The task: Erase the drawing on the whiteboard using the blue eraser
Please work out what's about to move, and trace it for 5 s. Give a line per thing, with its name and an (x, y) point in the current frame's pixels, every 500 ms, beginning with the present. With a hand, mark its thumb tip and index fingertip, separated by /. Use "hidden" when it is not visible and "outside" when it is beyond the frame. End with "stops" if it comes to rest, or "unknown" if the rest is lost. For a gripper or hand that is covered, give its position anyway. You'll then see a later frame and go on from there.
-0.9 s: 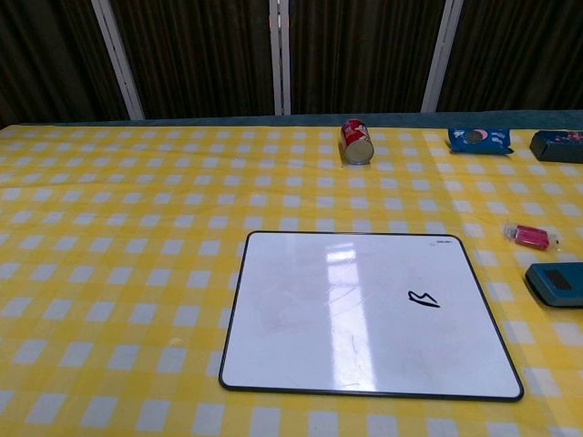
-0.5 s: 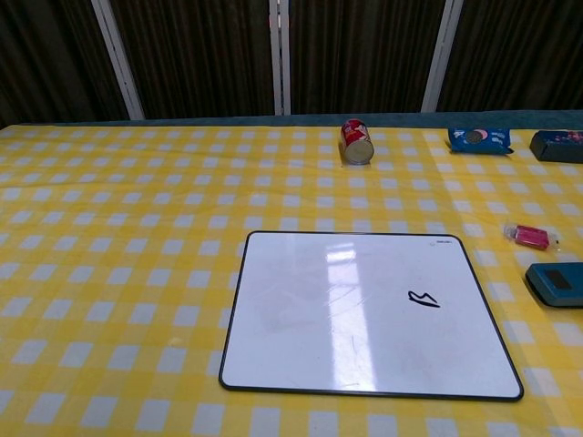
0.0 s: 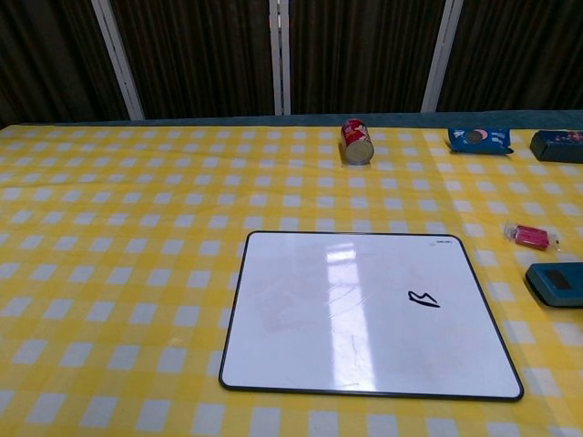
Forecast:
blue eraser: (578, 285) (578, 285) (578, 284) (543, 267) (468, 254) (445, 275) (446, 333) (438, 303) (437, 268) (428, 318) (435, 319)
five-fingered robot hand: outside (579, 304)/(541, 248) (577, 301)/(548, 257) (541, 285)/(516, 241) (463, 273)/(440, 233) (438, 294)/(416, 255) (444, 359)/(411, 314) (432, 325)/(406, 284) (425, 286)/(408, 249) (418, 341)/(394, 299) (424, 342)/(398, 298)

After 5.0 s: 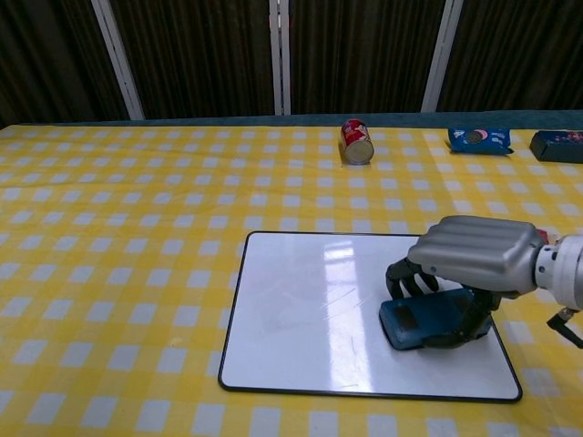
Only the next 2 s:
blue eraser: (435, 319) (470, 256) (539, 266) (555, 275) (543, 280)
five-fingered robot hand: (424, 342)/(398, 298) (455, 272)/(438, 234) (528, 283)/(508, 242) (569, 241)/(531, 198) (581, 196)/(526, 149)

